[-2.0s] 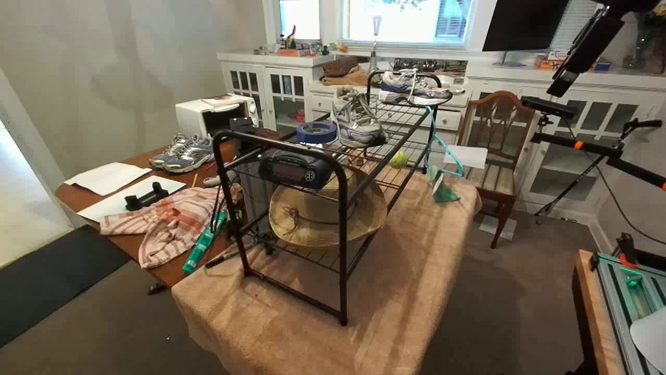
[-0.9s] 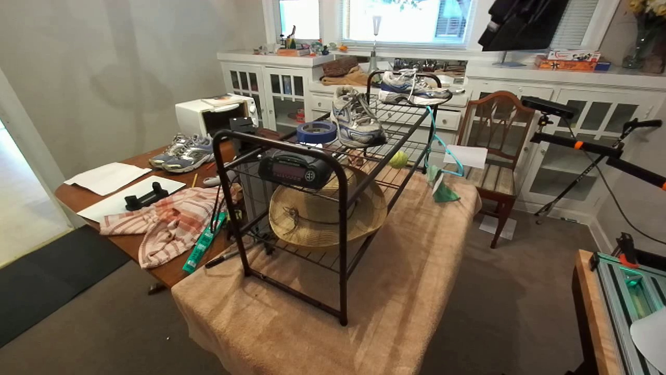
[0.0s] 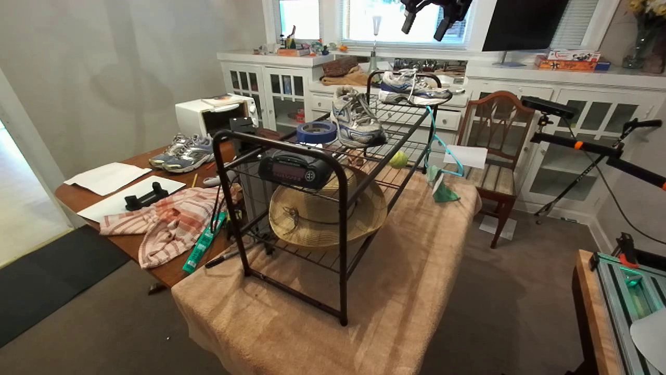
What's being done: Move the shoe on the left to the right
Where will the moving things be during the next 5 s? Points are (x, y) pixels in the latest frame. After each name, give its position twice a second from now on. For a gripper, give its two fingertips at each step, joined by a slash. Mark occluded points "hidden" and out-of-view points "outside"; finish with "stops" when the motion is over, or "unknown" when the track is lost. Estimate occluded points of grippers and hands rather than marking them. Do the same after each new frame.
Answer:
white and blue running shoe: (357, 120) (357, 120) (357, 120) (357, 120) (357, 120) (357, 120) (356, 119) (358, 114) (366, 92) (371, 78) (384, 72)
gripper: (436, 39)/(406, 34) (433, 38)/(403, 33) (401, 54)/(372, 51) (383, 74)/(354, 72) (375, 87)/(346, 85) (368, 98)/(348, 96) (358, 101)/(355, 101) (357, 88)/(354, 88) (366, 58)/(363, 57) (377, 44)/(374, 44) (391, 39)/(388, 38)

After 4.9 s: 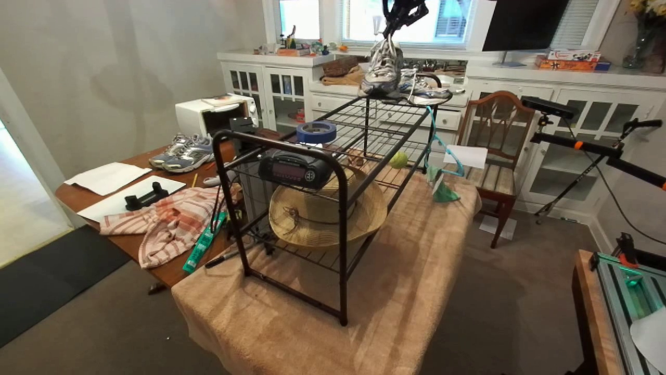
white and blue running shoe: (382, 72) (390, 73) (402, 76) (407, 79) (405, 82) stops
gripper: (388, 38)/(385, 37) (399, 42)/(396, 41) (408, 45)/(406, 44) (408, 46)/(406, 46) (407, 55)/(405, 55) stops

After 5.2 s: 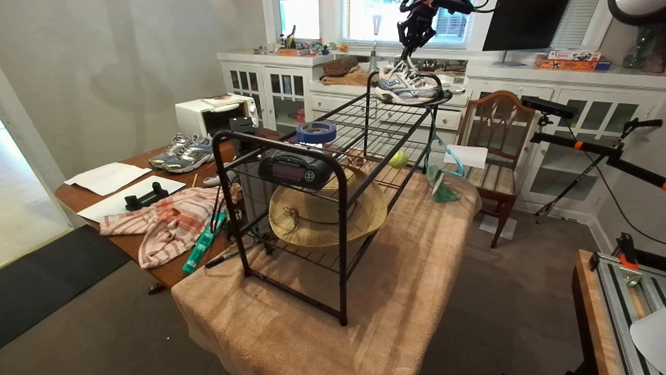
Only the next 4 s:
gripper: (407, 60)/(405, 59) (404, 64)/(402, 64) (404, 67)/(401, 67) (402, 69)/(399, 68) (404, 69)/(400, 68) (401, 50)/(382, 43) (386, 30)/(358, 19) (405, 26)/(380, 19) (440, 36)/(425, 36)

